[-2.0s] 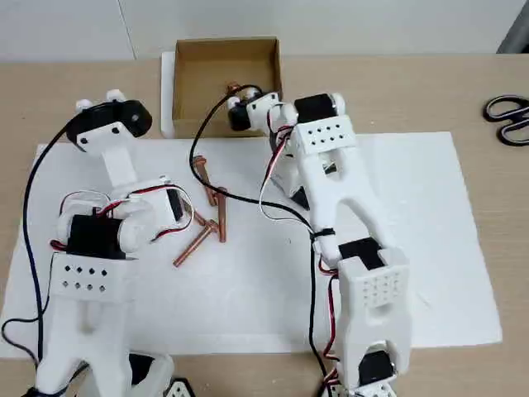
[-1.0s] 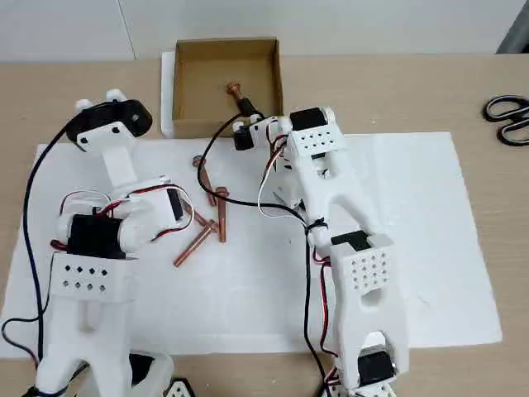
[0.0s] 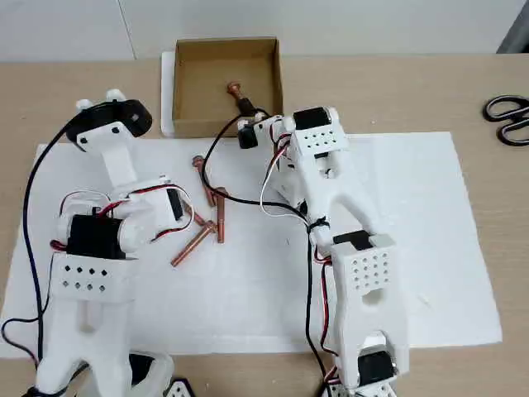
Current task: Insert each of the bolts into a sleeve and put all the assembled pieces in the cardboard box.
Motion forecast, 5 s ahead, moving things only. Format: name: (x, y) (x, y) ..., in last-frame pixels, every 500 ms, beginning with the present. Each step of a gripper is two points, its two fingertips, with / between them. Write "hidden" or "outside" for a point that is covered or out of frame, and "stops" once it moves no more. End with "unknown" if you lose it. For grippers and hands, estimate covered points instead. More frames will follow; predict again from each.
left gripper: (159, 192)/(165, 190) (157, 189)/(164, 188) (151, 194)/(158, 190) (151, 192)/(157, 188) (161, 191)/(169, 186) (166, 188)/(178, 181) (168, 189)/(190, 179) (166, 196)/(185, 187) (166, 203)/(180, 198) (170, 207)/(186, 201) (172, 205)/(196, 195)
right gripper: (287, 193)/(301, 185) (293, 167)/(308, 161) (325, 177)/(339, 173) (365, 228)/(380, 226) (378, 247)/(394, 247) stops

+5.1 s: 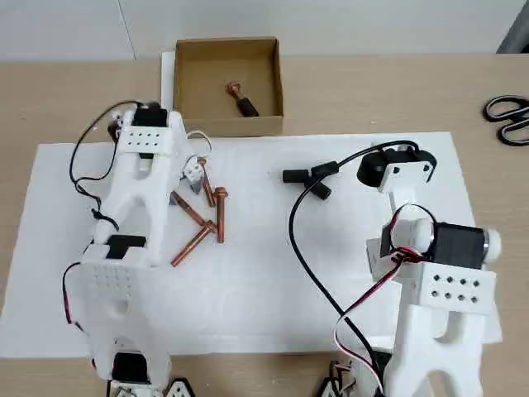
copper bolt: (186, 208) (187, 208) (182, 206) (185, 197) (194, 176) (185, 144) (166, 119) (142, 116) (140, 177) (173, 202) (215, 213)
black sleeve: hidden hidden hidden hidden hidden hidden hidden (365, 204) (325, 206) (292, 219) (276, 248)
left gripper: (172, 204)/(198, 194) (172, 207)/(198, 197) (172, 203)/(184, 197) (175, 194)/(186, 188) (184, 171)/(195, 165) (175, 136)/(186, 130) (155, 111)/(168, 104) (132, 109)/(147, 102) (130, 168)/(146, 163) (162, 193)/(178, 189) (203, 203)/(223, 200)
right gripper: (379, 250)/(394, 250) (379, 250)/(394, 250) (379, 250)/(394, 250) (379, 250)/(394, 250) (379, 249)/(395, 249) (380, 248)/(396, 248) (374, 231)/(390, 230) (357, 209)/(374, 207) (315, 212)/(334, 206) (279, 222)/(302, 214) (264, 248)/(286, 240)

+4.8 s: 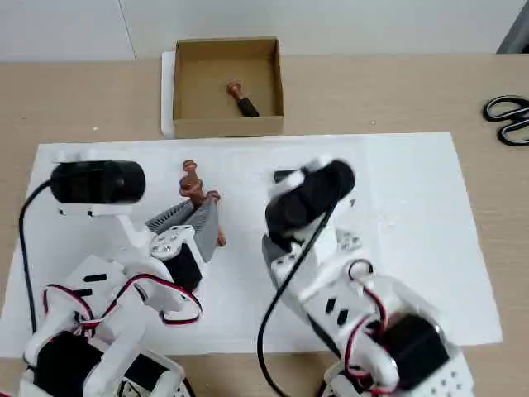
copper bolt: (204, 211) (231, 216) (241, 218) (243, 216) (243, 218) (241, 221) (244, 226) (247, 235) (249, 245) (252, 251) (255, 253)
black sleeve: (279, 241) (270, 258) (267, 257) (260, 262) (260, 263) (261, 262) (262, 261) (262, 263) (260, 266) (260, 268) hidden
left gripper: (193, 202)/(212, 198) (219, 205)/(240, 203) (229, 206)/(249, 206) (232, 205)/(252, 204) (231, 206)/(251, 206) (230, 209)/(250, 209) (233, 215)/(253, 215) (236, 225)/(257, 225) (238, 236)/(258, 237) (240, 242)/(261, 244) (242, 240)/(264, 243)
right gripper: (267, 238)/(289, 232) (259, 262)/(280, 252) (254, 263)/(277, 252) (247, 269)/(270, 257) (247, 270)/(270, 257) (248, 269)/(271, 257) (250, 270)/(272, 256) (250, 271)/(272, 258) (250, 273)/(272, 259) stops

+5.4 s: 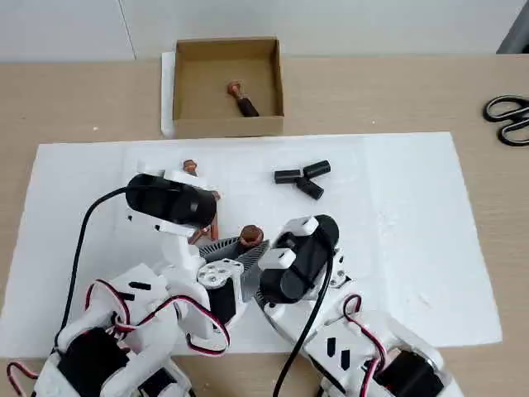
copper bolt: (258, 254) (256, 256) (259, 259) (263, 259) (268, 256) (275, 231) (282, 191) (282, 147) (258, 95) (245, 85) (235, 76)
black sleeve: hidden hidden hidden hidden hidden hidden hidden (284, 151) (259, 98) (245, 86) (235, 76)
left gripper: (243, 238)/(267, 242) (240, 246)/(268, 259) (235, 249)/(265, 263) (228, 237)/(267, 248) (220, 218)/(244, 222) (201, 210)/(212, 212) (177, 211)/(187, 212) (158, 212)/(167, 212) (158, 213)/(167, 213) (159, 219)/(168, 219) (160, 224)/(169, 224)
right gripper: (255, 275)/(277, 262) (252, 275)/(274, 262) (253, 273)/(274, 260) (256, 272)/(277, 259) (260, 267)/(282, 255) (265, 239)/(287, 229) (271, 198)/(293, 190) (271, 154)/(293, 147) (246, 103)/(268, 95) (233, 88)/(255, 81) (221, 76)/(245, 69)

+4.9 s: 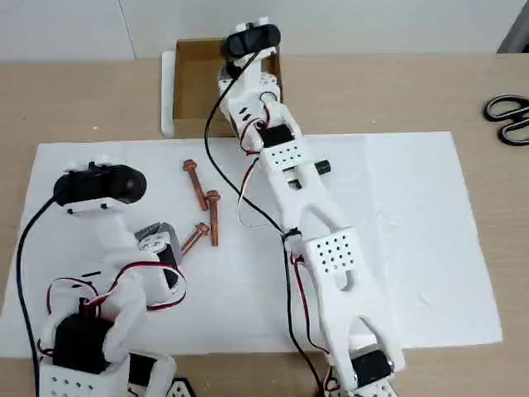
copper bolt: (235, 76) hidden hidden hidden (236, 102) stops
black sleeve: (235, 76) hidden hidden hidden hidden (233, 110) stops
left gripper: (160, 224)/(169, 224) (160, 224)/(169, 224) (160, 224)/(169, 224) (160, 224)/(169, 224) (160, 224)/(169, 224) (154, 221)/(162, 221) (150, 225)/(158, 225) (148, 230)/(155, 230) stops
right gripper: (223, 76)/(245, 69) (214, 77)/(245, 68) (205, 77)/(245, 66) (209, 86)/(253, 73) (232, 105)/(272, 93) (265, 106)/(304, 97) (281, 139)/(317, 129) (292, 176)/(324, 164) (297, 187)/(328, 174) (301, 191)/(325, 179) (302, 190)/(319, 181)

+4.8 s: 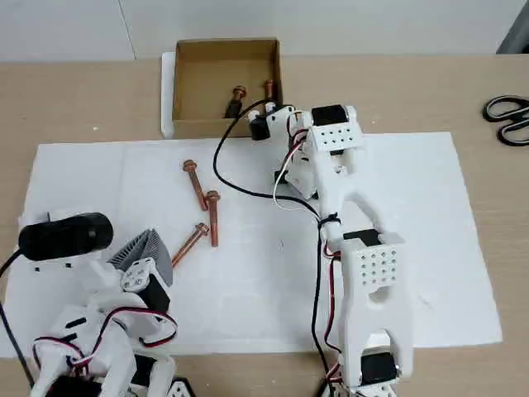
black sleeve: (310, 189) (312, 188) hidden hidden hidden hidden hidden (362, 247) stops
left gripper: (148, 230)/(155, 230) (148, 230)/(155, 230) (149, 217)/(156, 217) (157, 195)/(165, 194) (178, 200)/(186, 199) (186, 206)/(195, 205) (194, 212)/(204, 211) (195, 215)/(210, 215) (192, 214)/(212, 212) (192, 210)/(212, 207) (196, 199)/(209, 197)
right gripper: (302, 191)/(319, 181) (303, 189)/(318, 181) (304, 174)/(319, 167) (313, 195)/(328, 188) (321, 219)/(336, 212) (331, 231)/(346, 223) (340, 243)/(357, 235) (354, 253)/(371, 243) stops

